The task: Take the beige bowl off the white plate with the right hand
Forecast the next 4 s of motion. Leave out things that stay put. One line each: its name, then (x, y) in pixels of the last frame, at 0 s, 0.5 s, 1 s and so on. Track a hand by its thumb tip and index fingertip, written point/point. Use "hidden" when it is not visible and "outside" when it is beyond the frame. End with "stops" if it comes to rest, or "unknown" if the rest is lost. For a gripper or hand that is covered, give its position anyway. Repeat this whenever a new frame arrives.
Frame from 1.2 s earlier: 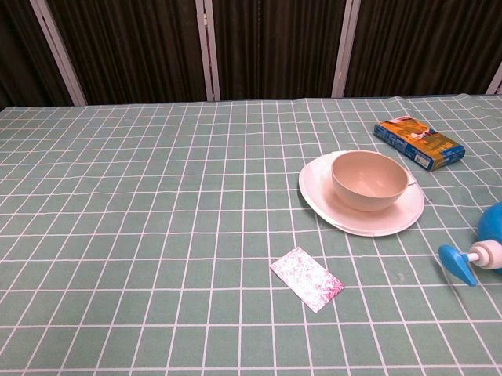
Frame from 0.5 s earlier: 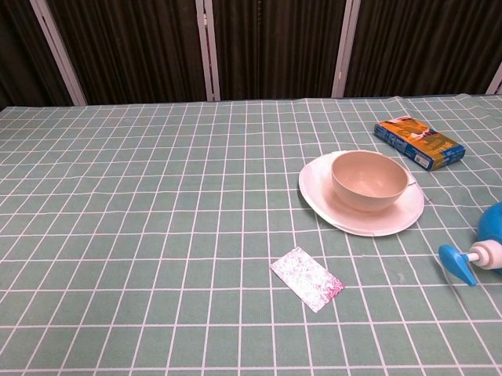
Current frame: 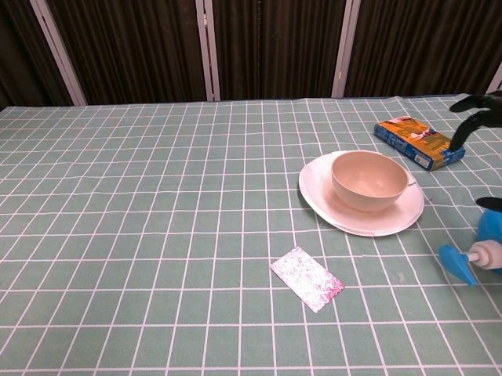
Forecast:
beige bowl: (369, 180) (369, 180) (370, 181) (370, 182) (323, 181) (296, 211) (297, 251) (298, 260) (300, 259)
right robot hand: (477, 201)/(451, 150) (409, 209)/(397, 178) (386, 207)/(379, 185) (364, 207)/(364, 197) (344, 206)/(343, 196) (320, 238)/(318, 227) (332, 278)/(316, 247) (372, 280)/(345, 202) (459, 243)/(436, 144)

